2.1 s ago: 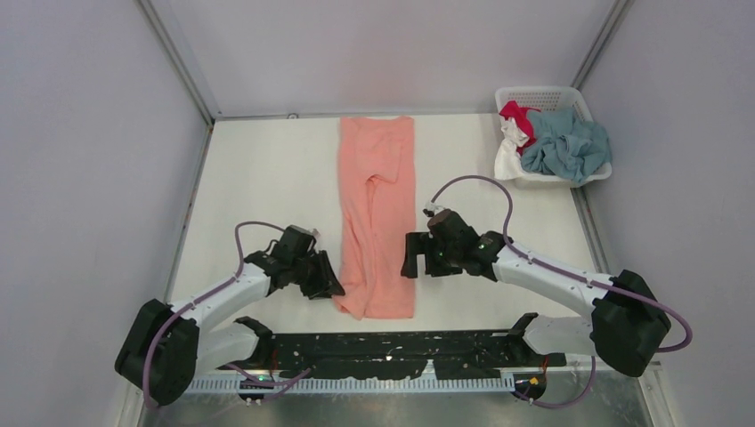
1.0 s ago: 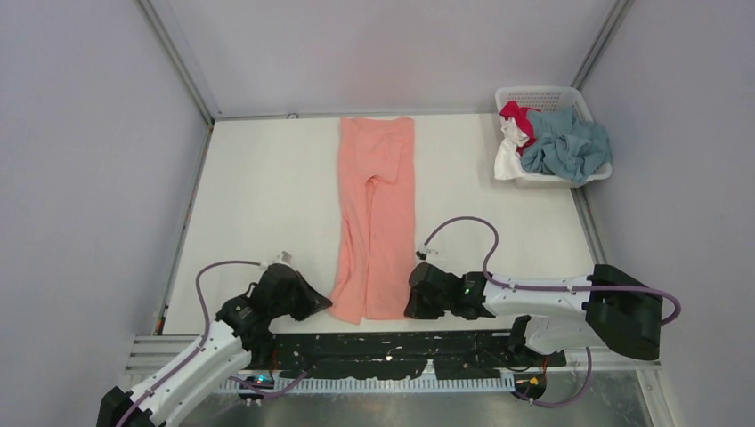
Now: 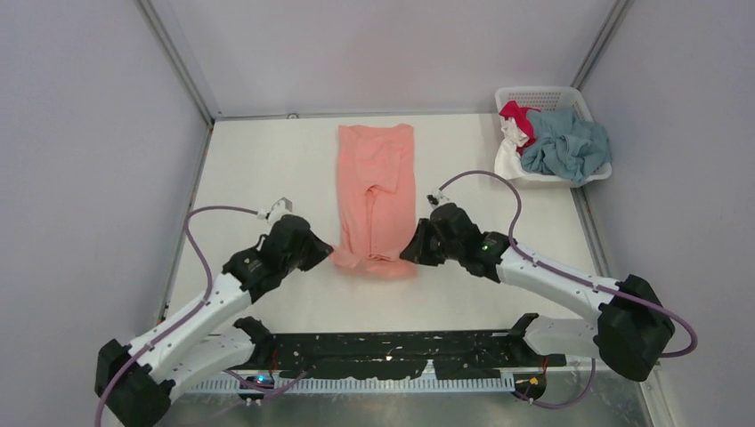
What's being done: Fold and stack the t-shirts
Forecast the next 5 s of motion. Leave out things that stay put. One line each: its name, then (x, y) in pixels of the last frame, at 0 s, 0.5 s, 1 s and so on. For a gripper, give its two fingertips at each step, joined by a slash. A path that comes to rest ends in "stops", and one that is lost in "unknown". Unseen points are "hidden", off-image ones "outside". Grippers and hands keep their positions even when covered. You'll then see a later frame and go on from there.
salmon pink t-shirt: (375, 201) (377, 192) (377, 188) (377, 188) (377, 188) (377, 188) (377, 188) (377, 188) (380, 204) (383, 224) (390, 211)
robot's left gripper: (329, 248)/(329, 248) (350, 190)/(350, 190) (345, 181)/(345, 181) (318, 188)/(345, 172) (325, 244)/(348, 230) (335, 250)/(346, 243) (342, 250)/(345, 248) (346, 245)/(346, 245) (345, 248)/(345, 248) (344, 291)/(344, 291) (349, 211)/(349, 211)
robot's right gripper: (402, 256)/(404, 256) (403, 204)/(404, 204) (405, 196)/(408, 197) (397, 185)/(423, 191) (387, 204)/(413, 202) (373, 186)/(398, 186) (401, 217)/(428, 218) (401, 253)/(425, 250) (408, 252)/(409, 251) (414, 287)/(415, 287) (423, 227)/(424, 227)

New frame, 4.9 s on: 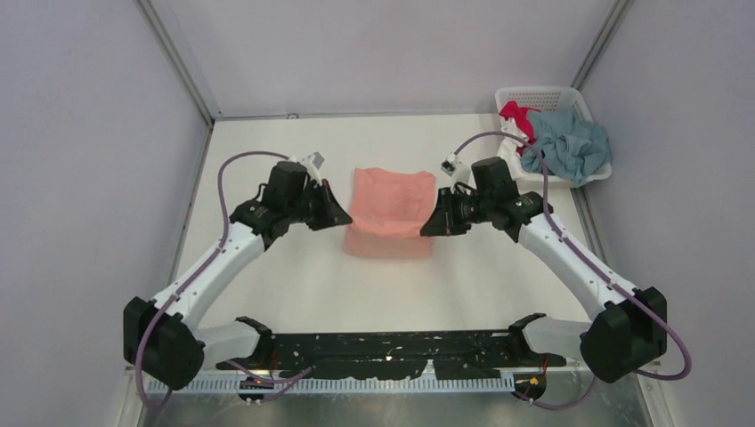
salmon pink t-shirt: (390, 212) (385, 202) (389, 197) (391, 196) (393, 197) (394, 205) (393, 240) (393, 242) (352, 213) (302, 178) (265, 167)
robot's left gripper: (349, 219)/(349, 219) (351, 161)/(351, 161) (366, 153)/(366, 153) (353, 153)/(376, 141) (371, 176)/(394, 166) (366, 217)/(389, 208) (356, 244)/(383, 240) (349, 231)/(366, 226) (343, 206)/(343, 206) (273, 154)/(273, 154) (228, 153)/(228, 153)
robot's right gripper: (422, 233)/(423, 233) (424, 187)/(425, 187) (433, 178)/(434, 179) (428, 155)/(451, 160) (402, 173)/(425, 179) (401, 178)/(424, 183) (402, 208)/(427, 208) (418, 206)/(444, 207) (426, 202)/(453, 204) (445, 205)/(472, 209) (464, 204)/(494, 211)

